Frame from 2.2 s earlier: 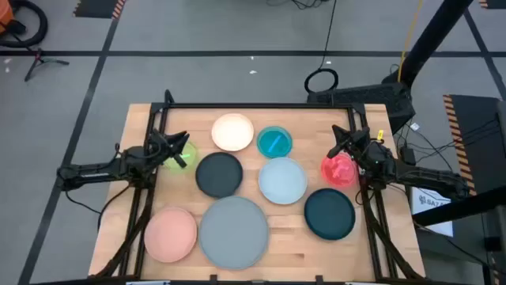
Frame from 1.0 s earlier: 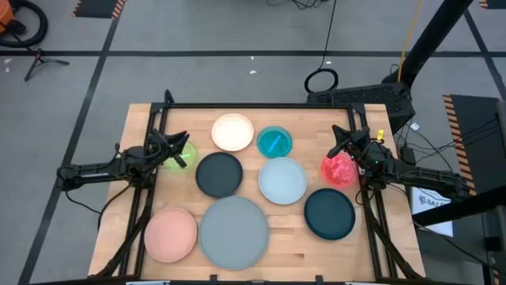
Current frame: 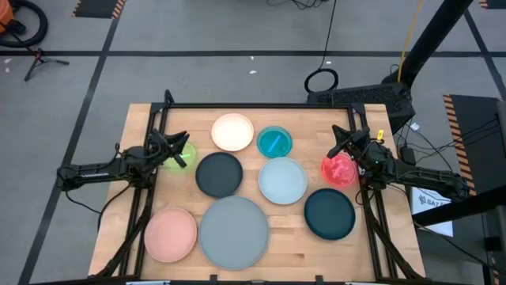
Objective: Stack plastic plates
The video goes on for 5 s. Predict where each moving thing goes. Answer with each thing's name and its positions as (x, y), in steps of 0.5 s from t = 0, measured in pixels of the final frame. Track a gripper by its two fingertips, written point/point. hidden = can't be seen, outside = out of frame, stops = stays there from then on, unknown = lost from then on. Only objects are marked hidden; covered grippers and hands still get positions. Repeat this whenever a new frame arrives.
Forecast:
robot's right gripper: (332, 127)/(332, 127) (332, 127)/(332, 127) (332, 127)/(332, 127) (333, 126)/(333, 125) (333, 125)/(333, 125) (329, 127)/(329, 127) (317, 145)/(317, 145) (298, 146)/(298, 146) (296, 156)/(297, 156) (301, 161)/(301, 161) (295, 165)/(296, 164)

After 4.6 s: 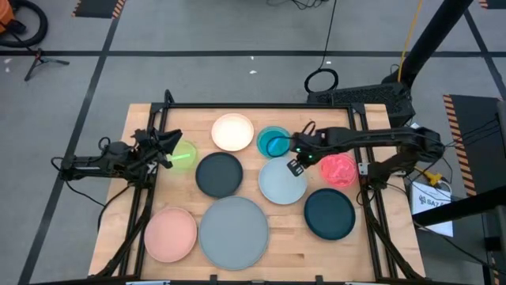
light blue plate: (282, 180) (282, 180) (282, 180) (282, 180) (280, 181) (273, 179) (259, 181) (239, 204) (239, 218) (241, 224) (239, 226)
robot's right gripper: (299, 162)/(299, 162) (295, 165)/(296, 164) (293, 164)/(300, 158) (292, 165)/(297, 160) (293, 165)/(294, 164) (293, 154)/(294, 153) (272, 164)/(272, 163) (253, 185)/(253, 184) (252, 198)/(252, 198) (255, 201)/(256, 200) (251, 203)/(253, 199)

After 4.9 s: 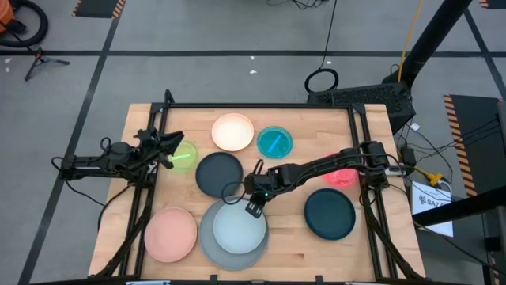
robot's left gripper: (183, 133)/(184, 135) (184, 134)/(185, 137) (193, 149)/(193, 151) (206, 158)/(207, 159) (203, 149)/(204, 153) (208, 149)/(209, 152) (208, 146)/(211, 155) (210, 149)/(213, 158) (210, 153)/(212, 161) (211, 155)/(213, 163) (212, 158)/(213, 159)
robot's right gripper: (251, 202)/(253, 199) (259, 199)/(260, 193) (271, 196)/(272, 190) (282, 169)/(284, 163) (286, 164)/(288, 157) stops

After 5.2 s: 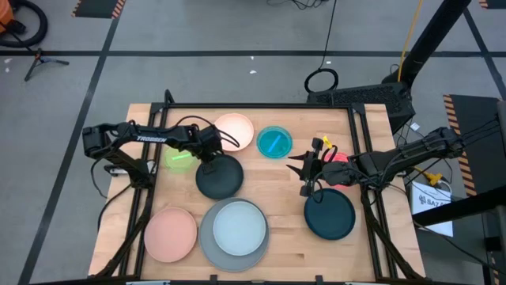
charcoal plate: (220, 177) (221, 169) (233, 194) (238, 213) (240, 225) stops
robot's left gripper: (212, 158)/(212, 159) (213, 147)/(214, 148) (226, 168)/(226, 169) (232, 196)/(233, 197) (233, 200)/(234, 201) (233, 201)/(233, 202) (233, 197)/(235, 205) (233, 189)/(235, 199) (225, 184)/(226, 194) (219, 193)/(219, 203) (219, 200)/(219, 209)
robot's right gripper: (286, 164)/(288, 158) (286, 164)/(288, 158) (286, 164)/(288, 158) (286, 164)/(288, 158) (286, 164)/(288, 157) (286, 164)/(288, 158) (286, 164)/(288, 158) (286, 164)/(288, 157) (278, 180)/(280, 175) (275, 218)/(276, 213) (277, 223)/(278, 217)

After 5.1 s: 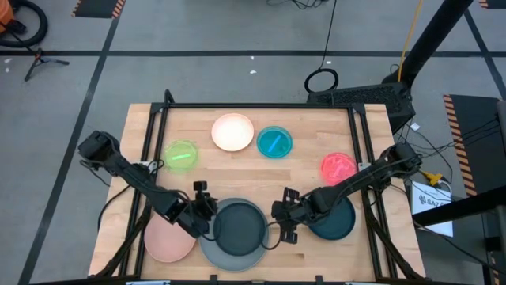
light blue plate: (239, 228) (239, 227) (237, 220) (234, 212) (234, 211) (234, 211) (234, 211) (234, 211) (234, 211) hidden hidden
charcoal plate: (239, 229) (239, 228) (237, 220) (234, 213) stops
dark teal plate: (330, 214) (330, 214) (330, 214) (330, 214) (330, 214) (328, 212) (314, 203) (277, 188) (243, 198) (236, 208) (235, 210)
large gray plate: (233, 234) (232, 234) (231, 225) (230, 217) stops
robot's left gripper: (218, 201)/(218, 208) (217, 202)/(217, 202) (216, 184)/(216, 184) (217, 166)/(217, 166) (199, 145)/(199, 145) (198, 146)/(198, 146) (198, 146)/(198, 146) (198, 146)/(198, 146) (198, 148)/(198, 148) (199, 148)/(199, 148) (201, 154)/(201, 154)
robot's right gripper: (277, 223)/(278, 217) (278, 223)/(278, 217) (280, 222)/(281, 216) (304, 216)/(307, 211) (306, 222)/(310, 218) (305, 221)/(308, 218) (302, 224)/(302, 223) (277, 208)/(277, 208) (257, 223)/(257, 223) (257, 225)/(255, 222) (274, 213)/(272, 209)

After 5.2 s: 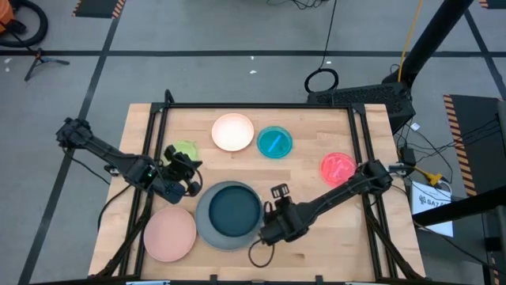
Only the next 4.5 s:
robot's left gripper: (202, 163)/(202, 163) (200, 198)/(200, 198) (177, 208)/(177, 208) (180, 201)/(179, 209) (184, 203)/(182, 212) (186, 205)/(184, 214) (189, 207)/(187, 216) (188, 207)/(187, 216) (186, 208)/(184, 217) (181, 211)/(181, 213)
robot's right gripper: (284, 205)/(283, 202) (288, 199)/(288, 197) (291, 192)/(291, 190) stops

